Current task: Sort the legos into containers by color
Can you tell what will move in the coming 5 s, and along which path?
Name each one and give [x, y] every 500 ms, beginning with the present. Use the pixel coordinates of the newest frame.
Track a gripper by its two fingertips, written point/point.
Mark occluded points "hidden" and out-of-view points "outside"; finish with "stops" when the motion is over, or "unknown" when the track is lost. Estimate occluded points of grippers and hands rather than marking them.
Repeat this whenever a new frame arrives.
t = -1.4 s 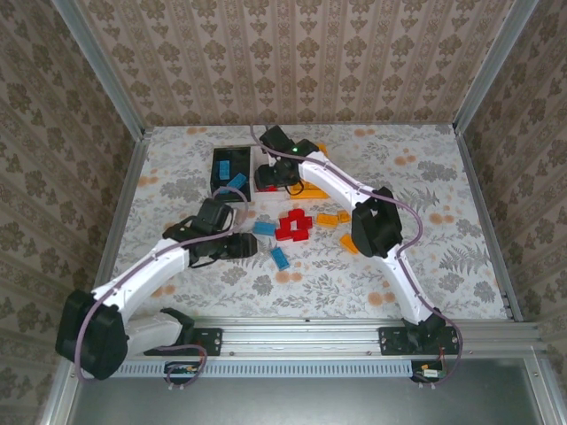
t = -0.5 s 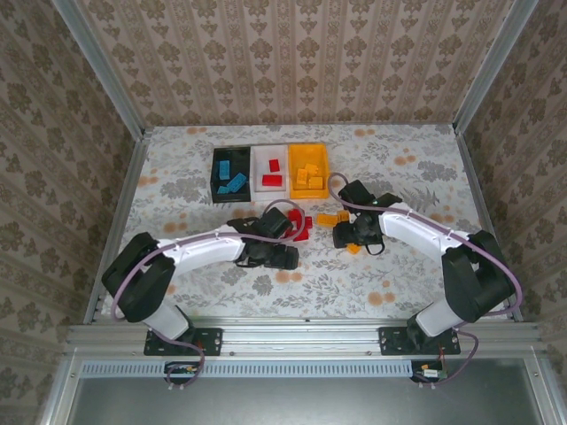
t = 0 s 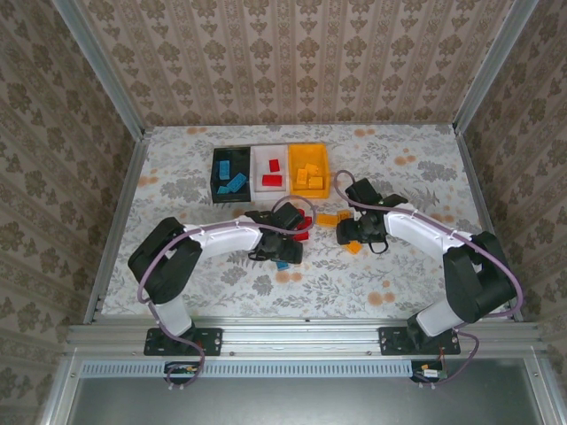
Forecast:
blue rectangular brick: [279, 259] [256, 231] [234, 204] [211, 176] [220, 179] hidden [224, 178] [224, 178] [224, 178] hidden [224, 178]
yellow rectangular brick: [351, 244] [352, 245] [353, 246] [353, 246] [353, 246] [351, 245] hidden hidden hidden hidden [303, 172]
robot's left gripper: [271, 255]/[294, 258] [273, 256]/[284, 257] [238, 226]/[249, 226] [207, 173]/[218, 172] [217, 172]/[230, 171] [214, 178]/[230, 176] [219, 225]/[237, 221] [225, 246]/[244, 242] [227, 249]/[251, 244] [247, 219]/[272, 219] [266, 214]/[289, 216]
robot's right gripper: [344, 238]/[367, 236] [341, 245]/[363, 243] [341, 245]/[361, 244] [342, 246]/[359, 245] [345, 246]/[358, 245] [345, 248]/[354, 247] [329, 207]/[339, 206] [300, 161]/[309, 160] [299, 167]/[316, 165] [318, 182]/[337, 182] [333, 209]/[352, 210]

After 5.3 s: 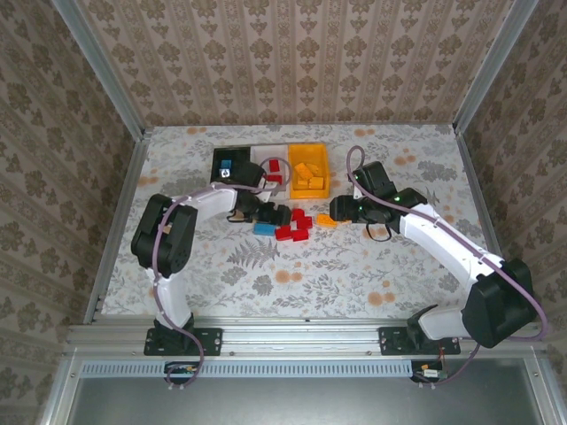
blue rectangular brick: [264, 228] hidden hidden hidden [245, 245] [245, 245] [245, 245] [243, 245] [240, 237] hidden hidden
robot's left gripper: [266, 220]/[288, 222] [257, 245]/[277, 249] [255, 246]/[275, 250] [252, 247]/[263, 249] [215, 229]/[227, 227] [217, 232]/[242, 229] [232, 245]/[261, 248] [242, 244]/[249, 246] [220, 199]/[229, 198] [224, 166]/[232, 166] [220, 169]/[243, 169]
robot's right gripper: [334, 210]/[354, 211] [332, 210]/[351, 212] [327, 218]/[345, 220] [303, 245]/[325, 242] [292, 239]/[313, 235] [293, 241]/[310, 236] [302, 242]/[316, 238] [306, 229]/[320, 226] [306, 225]/[320, 223] stops

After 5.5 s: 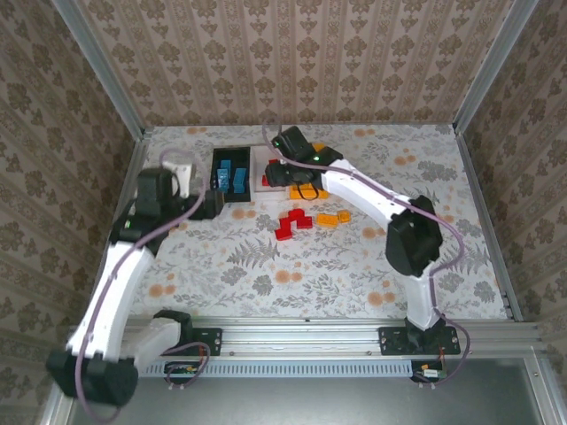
red rectangular brick: [283, 234] [283, 234] [283, 234] [283, 234] [283, 234] [283, 236] [281, 235] hidden hidden hidden [274, 175]
robot's left gripper: [184, 194]/[217, 196] [180, 218]/[213, 227] [181, 217]/[215, 228] [199, 221]/[229, 232] stops
robot's right gripper: [273, 175]/[287, 173] [255, 158]/[273, 154] [267, 162]/[288, 157] [294, 222]/[314, 218] [280, 229]/[298, 224] [277, 236]/[294, 232] [279, 235]/[288, 232] [269, 195]/[279, 194] [267, 162]/[277, 161] [255, 157]/[270, 153] [259, 156]/[285, 149]

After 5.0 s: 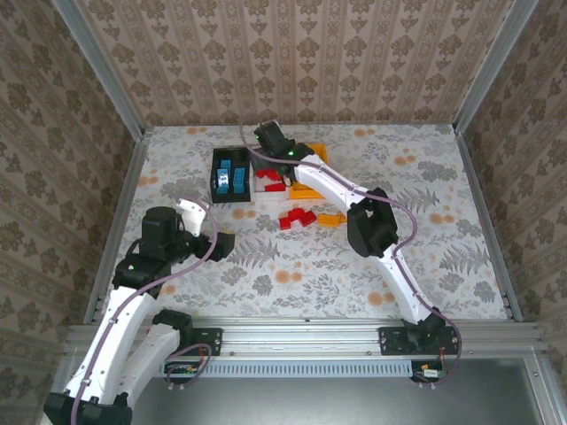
robot's right gripper: [259, 156]/[285, 148] [280, 167]/[309, 161] [293, 196]/[321, 190] [289, 213]/[314, 207] [286, 214]/[308, 208] [288, 213]/[305, 208] [286, 209]/[300, 206] [273, 190]/[291, 186] [282, 210]/[301, 204] [285, 212]/[303, 207] [292, 211]/[302, 208]

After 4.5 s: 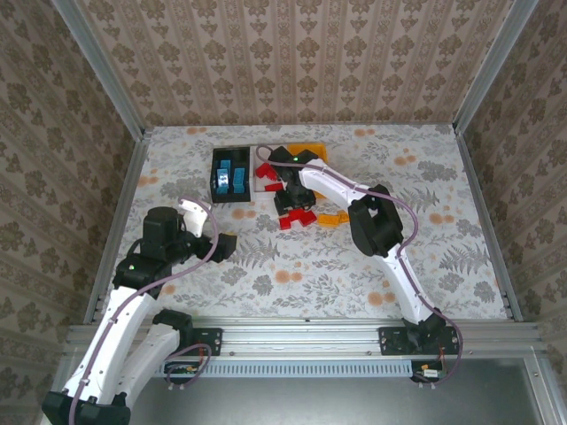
red rounded brick: [296, 213] [299, 214] [301, 215] [301, 215] [306, 216] hidden hidden [265, 182] hidden hidden hidden
robot's left gripper: [205, 222]/[233, 235] [205, 222]/[233, 235] [205, 222]/[233, 235] [205, 222]/[234, 235] [205, 222]/[234, 235] [205, 222]/[234, 235] [206, 222]/[234, 236] [206, 222]/[234, 236] [211, 219]/[239, 227] [256, 235]/[284, 239] [273, 224]/[295, 227]
robot's right gripper: [285, 212]/[303, 207] [292, 211]/[302, 208] [289, 208]/[304, 204] [293, 213]/[311, 208] [298, 218]/[313, 213] [294, 211]/[307, 208] [263, 172]/[276, 168] [264, 162]/[287, 155] [305, 190]/[330, 186] [332, 232]/[356, 232] [335, 233]/[358, 233]

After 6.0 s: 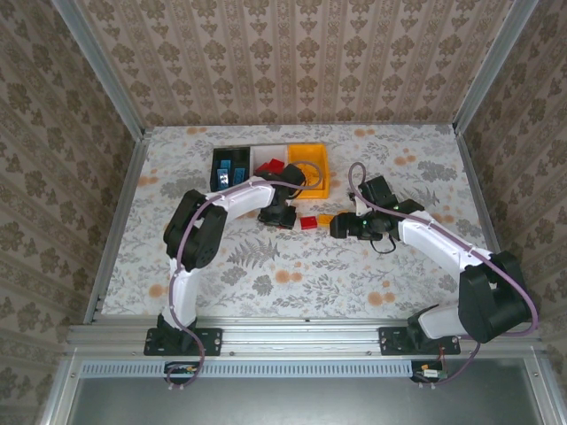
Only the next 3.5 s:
small red square brick: [283, 224] [281, 205] [278, 186] [276, 171] [276, 171] hidden hidden hidden
robot's left gripper: [277, 225]/[285, 226] [276, 214]/[284, 216] [263, 160]/[272, 161] [265, 165]/[273, 166] [262, 168]/[273, 169] [260, 170]/[276, 172] [255, 166]/[276, 169] [294, 199]/[311, 222]

